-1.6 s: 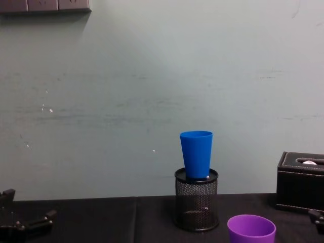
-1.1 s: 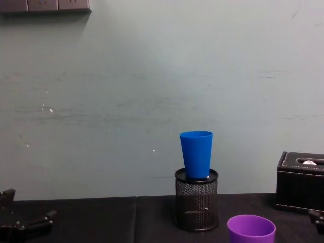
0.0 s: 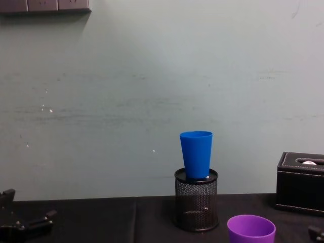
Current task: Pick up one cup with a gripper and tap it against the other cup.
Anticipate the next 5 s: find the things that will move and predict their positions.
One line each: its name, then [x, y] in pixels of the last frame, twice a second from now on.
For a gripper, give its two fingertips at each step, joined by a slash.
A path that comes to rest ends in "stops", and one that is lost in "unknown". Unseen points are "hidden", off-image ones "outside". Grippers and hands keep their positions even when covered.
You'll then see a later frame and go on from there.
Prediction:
robot's right gripper: [312, 234]/outside outside outside/[313, 229] outside/[296, 227] outside/[283, 229] outside/[273, 229] outside/[265, 223] [224, 240]/[257, 219] [226, 239]/[255, 220] [228, 237]/[253, 222] [228, 237]/[253, 222]

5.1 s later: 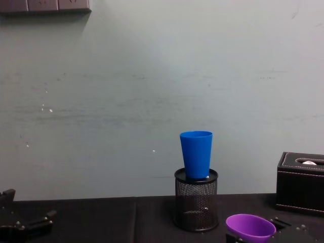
purple plastic cup: [251, 239] [252, 223] [253, 205] [255, 173] [258, 161] [258, 162] [258, 163] [254, 162] [242, 155] [230, 145] [223, 142]
robot's right gripper: [228, 237]/[253, 222] [229, 229]/[253, 214] [232, 193]/[256, 180] [235, 156]/[260, 146] [237, 147]/[263, 138] [237, 148]/[262, 139] [237, 149]/[262, 139] [236, 148]/[261, 139] [223, 141]/[247, 133] [212, 133]/[235, 127] [206, 129]/[228, 123]

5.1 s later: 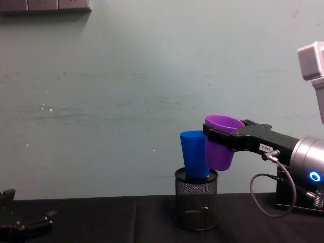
purple plastic cup: [222, 141] [218, 142] [216, 142] [215, 140] [215, 141] [219, 145] [223, 146] [226, 146] [227, 146] [227, 147] [232, 156]
robot's right gripper: [205, 128]/[227, 122] [202, 130]/[224, 124] [200, 129]/[221, 123] [199, 128]/[220, 122] [200, 129]/[221, 123] [203, 131]/[224, 125] [209, 132]/[231, 126] [211, 133]/[233, 127] [211, 133]/[233, 127] [211, 133]/[233, 127] [215, 144]/[237, 137]

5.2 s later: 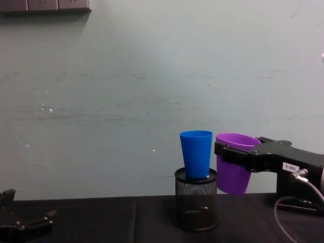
purple plastic cup: [235, 161] [241, 176] [245, 200] [239, 220] [239, 224] [239, 224] [239, 231] [238, 237] [238, 240] stops
robot's right gripper: [217, 148]/[240, 141] [221, 155]/[245, 146] [224, 186]/[247, 175] [217, 212]/[241, 199] [218, 214]/[242, 201] [218, 213]/[242, 200] [219, 221]/[243, 207] [217, 235]/[240, 220] [216, 236]/[239, 221] [213, 240]/[244, 219] [213, 239]/[245, 219]

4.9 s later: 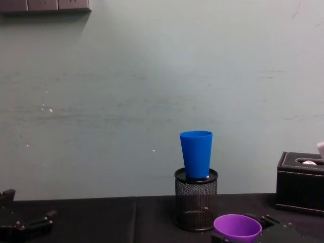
robot's right gripper: [213, 239]/[245, 219] [213, 239]/[245, 219] [213, 239]/[245, 219] [213, 239]/[245, 219] [212, 235]/[243, 215] [211, 220]/[243, 200] [211, 203]/[243, 185] [211, 205]/[243, 186] [211, 205]/[243, 186] [219, 199]/[252, 183] [244, 188]/[278, 177]

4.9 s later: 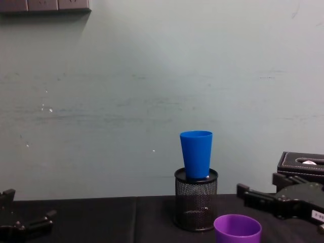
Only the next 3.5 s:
robot's right gripper: [238, 190]/[272, 178] [260, 182]/[296, 173] [268, 181]/[304, 173] [266, 199]/[302, 188] [265, 210]/[301, 198] stops

